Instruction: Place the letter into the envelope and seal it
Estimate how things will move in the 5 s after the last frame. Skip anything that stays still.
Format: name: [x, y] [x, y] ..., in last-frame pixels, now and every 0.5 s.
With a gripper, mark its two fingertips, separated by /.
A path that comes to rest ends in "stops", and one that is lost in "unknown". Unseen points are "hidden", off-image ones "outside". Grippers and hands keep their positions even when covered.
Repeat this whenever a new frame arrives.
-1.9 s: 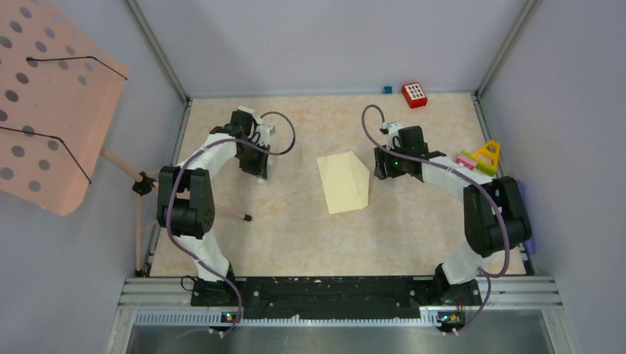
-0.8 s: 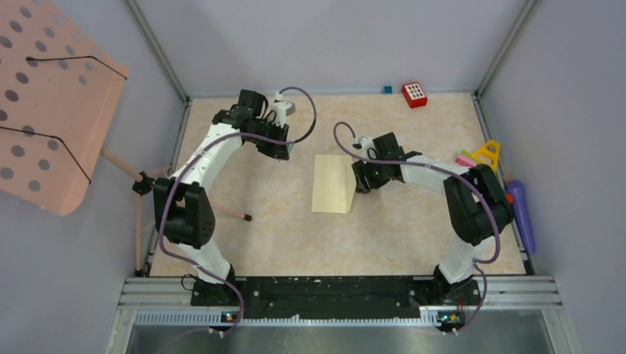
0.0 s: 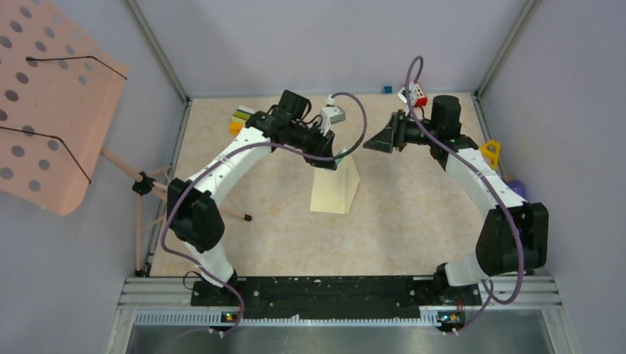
green and white glue stick: [339, 157] [348, 171] [349, 173] [350, 175] [350, 172] [353, 170] [362, 159] [366, 155] [368, 152] stops
small white glue cap: hidden hidden hidden hidden hidden [347, 173] [355, 161] [358, 157] [360, 154] stops
robot's left gripper: [334, 165]/[336, 167] [344, 177]/[346, 180] [346, 182]/[347, 185] [345, 183]/[346, 186] [341, 175]/[348, 190] [332, 169]/[337, 175] [340, 147]/[346, 148] [354, 155]/[359, 154] stops
robot's right gripper: [363, 145]/[368, 142] [353, 167]/[354, 166] [347, 175]/[349, 174] [347, 177]/[348, 176] [349, 172]/[350, 172] [357, 165]/[357, 165] [367, 155]/[367, 155] [371, 149]/[370, 150] stops

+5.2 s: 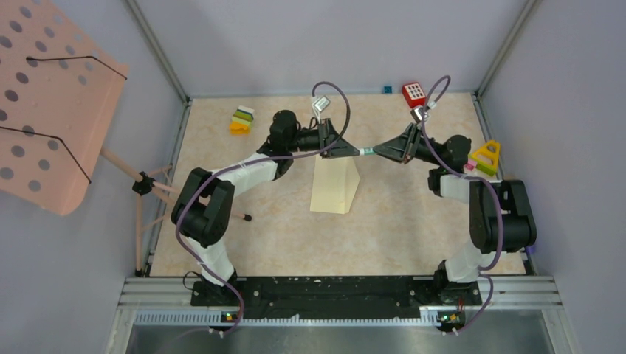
green and white glue stick: [370, 151] [380, 144] [370, 149] [365, 152] stops
small white glue cap: [362, 152] [373, 144] [362, 149] [358, 153] stops
robot's left gripper: [357, 151]/[357, 151] [344, 143]/[344, 143] [353, 153]/[355, 152] stops
robot's right gripper: [375, 147]/[374, 148] [392, 139]/[391, 140] [376, 146]/[376, 147] [370, 150]/[369, 150] stops

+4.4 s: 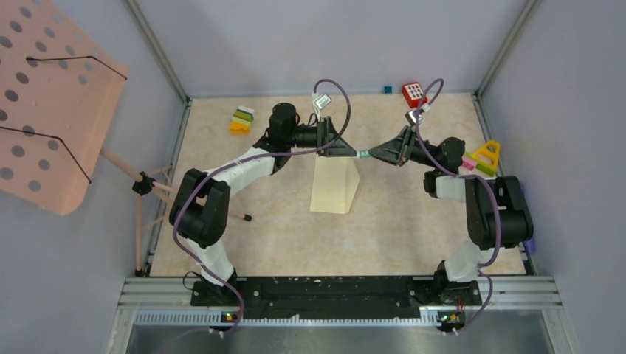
green and white glue stick: [364, 154] [364, 154] [364, 154] [363, 154] [366, 154] [375, 147] [379, 144] [369, 148] [365, 151] [359, 156] [360, 156]
small white glue cap: [357, 155] [357, 154] [357, 154] [356, 155] [358, 154] [351, 150] [344, 148] [348, 157] [356, 162] stops
robot's left gripper: [355, 154]/[357, 153] [355, 154]/[357, 153] [355, 154]/[356, 153] [354, 153]/[355, 153] [354, 152]/[355, 152] [354, 150]/[354, 150] [341, 145]/[341, 145] [341, 154]/[347, 155] [351, 158]/[356, 160] stops
robot's right gripper: [368, 151]/[368, 152] [368, 150]/[368, 151] [369, 150]/[369, 151] [369, 150]/[369, 151] [372, 150]/[371, 151] [373, 148]/[372, 149] [387, 141]/[387, 142] [376, 145]/[376, 146] [371, 148]/[370, 149] [365, 152]/[364, 153] [364, 154]/[363, 154]

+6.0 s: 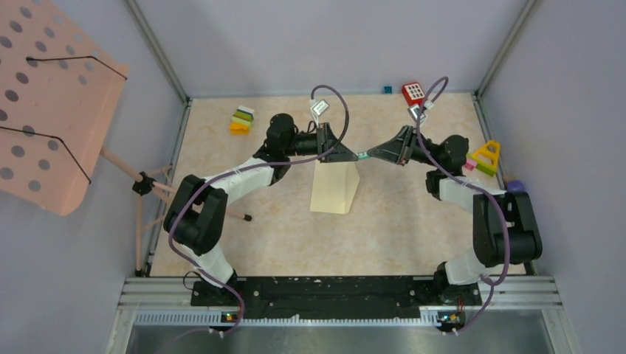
green and white glue stick: [363, 155] [369, 153] [372, 150] [374, 149] [374, 150] [374, 150] [374, 150] [374, 151] [370, 156] [349, 174] [350, 179]
small white glue cap: [357, 159] [345, 161] [320, 162] [293, 173] [274, 186] stops
robot's left gripper: [356, 156]/[357, 156] [347, 156]/[347, 156] [326, 136]/[329, 136] [287, 174]/[291, 175] [270, 188]/[274, 189] [267, 187]/[276, 191] [258, 174]/[277, 184] [225, 167]/[251, 170] [223, 171]/[249, 172] [222, 174]/[248, 174] [221, 166]/[247, 167]
robot's right gripper: [369, 151]/[369, 150] [378, 146]/[377, 147] [378, 145]/[378, 145] [379, 147]/[380, 147] [380, 146]/[380, 147] [380, 146]/[380, 146] [379, 146]/[380, 146] [379, 148]/[380, 148] [376, 152]/[377, 152] [353, 167]/[355, 166] [351, 176]/[354, 175]

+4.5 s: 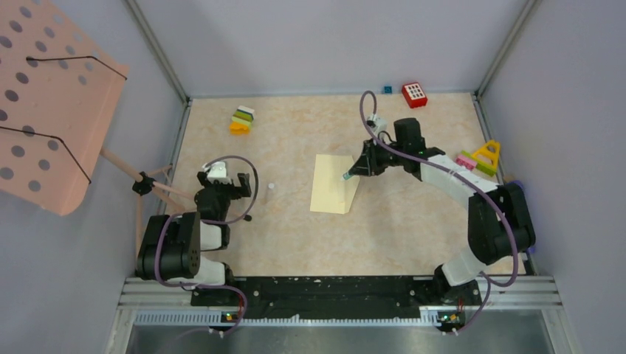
green and white glue stick: [349, 174] [350, 179] [350, 174] [359, 166] [365, 160] [364, 160] [363, 162] [358, 167] [347, 177] [338, 184] [331, 185]
robot's left gripper: [221, 173]/[247, 173] [221, 165]/[247, 165] [221, 165]/[247, 166] [221, 165]/[247, 166] [221, 165]/[247, 166] [221, 165]/[247, 166] [221, 165]/[247, 166] [222, 166]/[248, 167] [245, 135]/[266, 153] [312, 174]/[314, 196] [327, 179]/[329, 196]
robot's right gripper: [351, 171]/[353, 170] [351, 176]/[354, 175] [351, 172]/[353, 170] [369, 158]/[371, 156] [369, 158]/[371, 156] [368, 156]/[370, 154] [368, 158]/[370, 156] [361, 164]/[363, 162] [350, 173]/[351, 172] [341, 181]/[343, 179] [333, 181]/[334, 179]

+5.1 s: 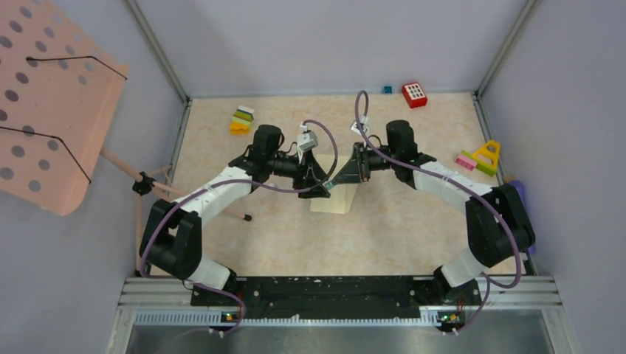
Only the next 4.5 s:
green and white glue stick: [330, 185] [329, 185] [329, 184] [328, 185] [329, 186] [330, 190] [331, 194] stops
robot's left gripper: [329, 179]/[331, 194] [331, 183]/[332, 192] [330, 184]/[331, 188] [325, 186]/[326, 190] [324, 189]/[325, 194] [324, 190]/[325, 194] [328, 200]/[328, 204] stops
robot's right gripper: [332, 181]/[333, 180] [331, 181]/[331, 180] [330, 181]/[331, 180] [336, 179]/[338, 179] [336, 182]/[337, 182] [335, 185]/[336, 185] [338, 193]/[338, 191] [339, 201]/[338, 192] [337, 197]/[336, 187] [337, 196]/[337, 192]

